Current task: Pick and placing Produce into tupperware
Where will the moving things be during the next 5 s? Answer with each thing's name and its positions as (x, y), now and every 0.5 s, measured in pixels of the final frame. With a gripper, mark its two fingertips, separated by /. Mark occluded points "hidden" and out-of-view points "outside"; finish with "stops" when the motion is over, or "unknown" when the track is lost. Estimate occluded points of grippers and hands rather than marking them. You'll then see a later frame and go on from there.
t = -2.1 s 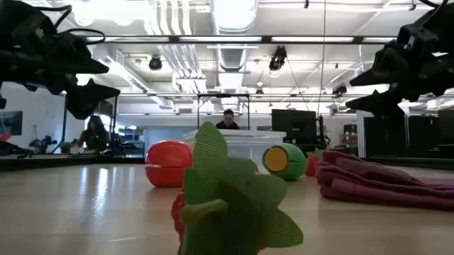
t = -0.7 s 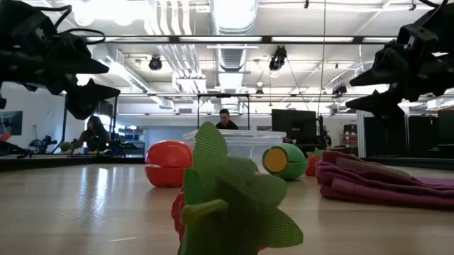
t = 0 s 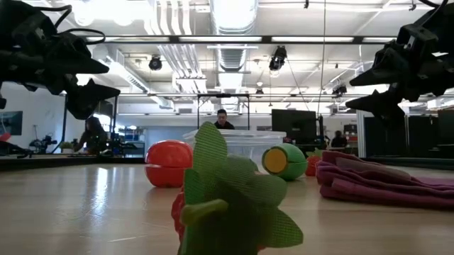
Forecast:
left gripper: (121, 91)/(109, 69) (121, 91)/(109, 69) (124, 84)/(129, 76) (127, 52)/(125, 44) (128, 53)/(122, 27) (127, 55)/(121, 29) (119, 66)/(118, 49) (108, 88)/(106, 80) (80, 119)/(66, 116) (73, 121)/(57, 114) (78, 122)/(67, 116)

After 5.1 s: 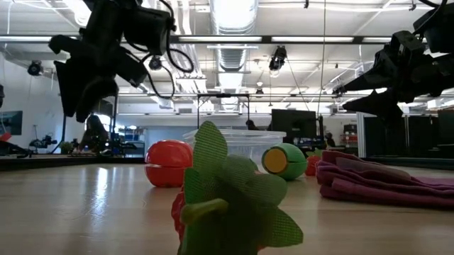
left gripper: (79, 123)/(69, 117) (69, 119)/(59, 113) (51, 124)/(39, 117) (33, 130)/(20, 121) (16, 135)/(0, 125) (8, 143)/(0, 135) (0, 151)/(0, 144) (7, 156)/(0, 150) (17, 153)/(4, 148) (87, 152)/(65, 154) (106, 145)/(83, 154)

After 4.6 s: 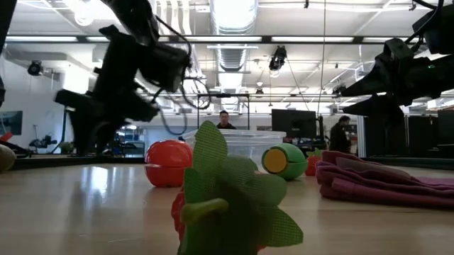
brown toy kiwi: (4, 157) (4, 157) (4, 157) (4, 157) (5, 159) (6, 160) (8, 160) (48, 143) (143, 99) hidden hidden
left gripper: (98, 154)/(81, 156) (108, 143)/(84, 153) (43, 137)/(14, 140) (7, 149)/(0, 150) (9, 152)/(0, 158) (10, 155)/(0, 163) (10, 156)/(0, 165) (49, 142)/(39, 149) (148, 103)/(137, 108) (211, 116)/(200, 119) (228, 136)/(216, 139)

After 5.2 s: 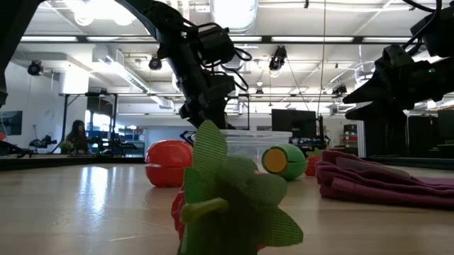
left gripper: (228, 137)/(217, 140) (228, 115)/(216, 120) (188, 106)/(180, 112) (196, 110)/(185, 117) (167, 115)/(163, 115) (167, 141)/(155, 138) (174, 152)/(164, 151) (172, 161)/(162, 161) (173, 163)/(163, 164) (175, 157)/(167, 158) (177, 150)/(171, 151)

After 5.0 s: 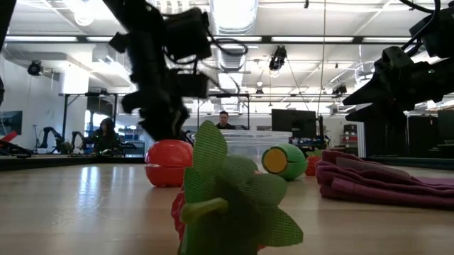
left gripper: (177, 150)/(171, 151) (214, 124)/(211, 127) (219, 129)/(216, 132) (217, 118)/(213, 121) (215, 114)/(201, 117) (217, 144)/(198, 148) (218, 153)/(199, 156) stops

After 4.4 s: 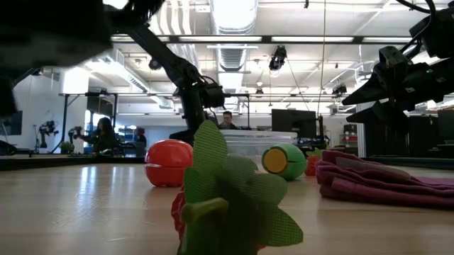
dark red toy fruit: hidden hidden hidden hidden hidden hidden (223, 120) (238, 111) hidden hidden hidden
left gripper: (216, 156)/(198, 159) (217, 156)/(198, 158) (217, 155)/(199, 158) (218, 155)/(199, 158) (214, 156)/(199, 159) (212, 157)/(200, 159) (223, 133)/(213, 137) (245, 113)/(236, 117) (253, 119)/(241, 123) (241, 128)/(227, 133) (229, 138)/(214, 142)

